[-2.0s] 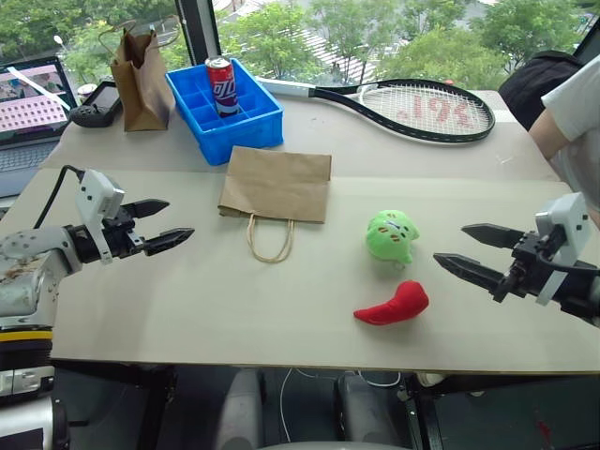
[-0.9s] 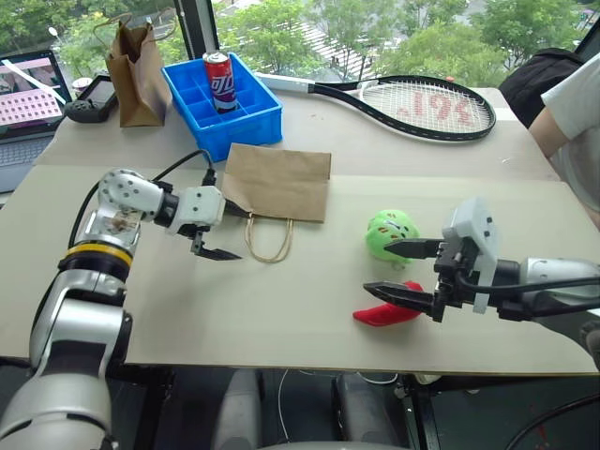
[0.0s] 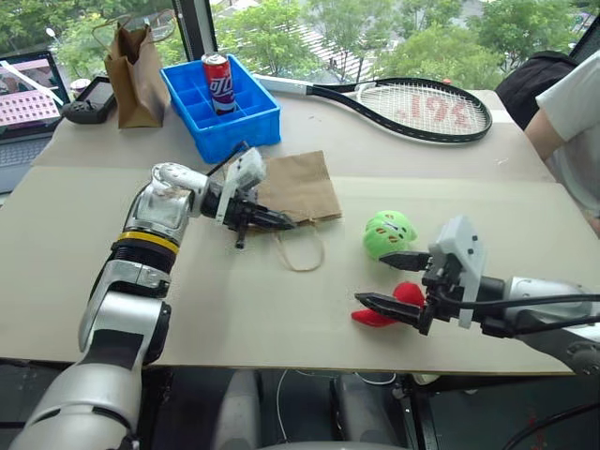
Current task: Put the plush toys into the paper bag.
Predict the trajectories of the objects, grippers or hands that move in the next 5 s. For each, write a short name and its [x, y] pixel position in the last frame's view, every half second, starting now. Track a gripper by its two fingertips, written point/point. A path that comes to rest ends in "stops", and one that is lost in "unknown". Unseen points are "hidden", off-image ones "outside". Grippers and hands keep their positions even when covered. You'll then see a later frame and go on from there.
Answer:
brown paper bag: [285, 193] [289, 206] [291, 211] [289, 210] [281, 202] [277, 199] [275, 199] [277, 201] [281, 199] stops
green plush toy: [391, 236] [391, 236] [391, 236] [391, 236] [391, 236] [391, 236] [391, 236] [391, 236] [404, 233] [415, 221] [328, 223]
left gripper: [295, 223]/[294, 227] [310, 191]/[309, 195] [315, 173]/[314, 177] [312, 141]/[311, 145] [306, 123]/[305, 127] [304, 121]/[303, 125] [311, 130]/[310, 134] [320, 152]/[319, 156] stops
right gripper: [379, 259]/[354, 295] [331, 247]/[323, 253] [306, 234]/[302, 238] [301, 237]/[297, 241] [300, 241]/[295, 244] [293, 244]/[289, 249] [303, 235]/[296, 242] [361, 191]/[347, 203] [393, 210]/[386, 220] [416, 214]/[414, 222] [335, 213]/[330, 223]

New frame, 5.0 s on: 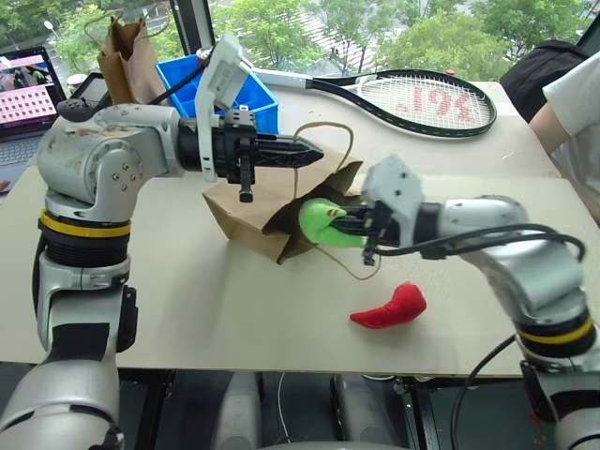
brown paper bag: [282, 200] [279, 203] [275, 216] [280, 207] stops
green plush toy: [328, 223] [297, 221] hidden [283, 223] [283, 223] [283, 223] [283, 223] [283, 223] hidden [283, 223] [283, 223]
red chili pepper plush: [395, 307] [395, 307] [395, 307] [395, 307] [396, 308] [398, 299] [394, 240] [304, 221] [290, 226] [294, 233] [294, 233]
left gripper: [323, 152]/[322, 156] [329, 155]/[328, 158] [336, 151]/[335, 155] [324, 159]/[323, 163] [324, 162]/[323, 166] [325, 163]/[324, 167] [325, 157]/[324, 160] [328, 150]/[327, 154] stops
right gripper: [335, 213]/[330, 223] [299, 215]/[294, 222] [302, 200]/[266, 225] [322, 201]/[304, 247] [396, 244]/[379, 280] [404, 289]/[396, 312] [401, 236]/[395, 249] [314, 217]/[308, 227] [296, 214]/[284, 231] [380, 211]/[359, 245] [342, 262]/[328, 288]

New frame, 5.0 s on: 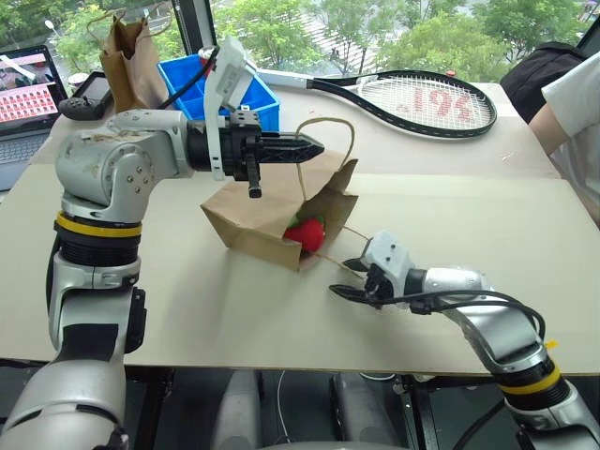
brown paper bag: [280, 208] [284, 194] [306, 219] [310, 226] [311, 227] [311, 227] [318, 235] [305, 228] [315, 246] [325, 264] [332, 270]
green plush toy: [283, 223] [290, 206] hidden [317, 232] [317, 232] [317, 232] hidden hidden hidden hidden hidden
red chili pepper plush: [294, 233] [301, 196] hidden [301, 235] [301, 235] [301, 235] hidden hidden hidden hidden hidden
left gripper: [324, 147]/[323, 151] [291, 97]/[291, 100] [281, 111]/[283, 117] [245, 94]/[260, 114] [214, 188]/[218, 217] [247, 202]/[260, 234] [276, 230]/[285, 268] [291, 247]/[292, 251] [282, 244]/[283, 248] [273, 240]/[274, 244] [267, 239]/[269, 243]
right gripper: [342, 262]/[328, 288] [338, 193]/[335, 198] [337, 169]/[332, 179] [395, 113]/[387, 149] [424, 209]/[416, 229] [346, 235]/[343, 239] [317, 230]/[314, 233] [317, 226]/[314, 230] [377, 233]/[375, 237] [438, 240]/[435, 244] [472, 239]/[469, 243]

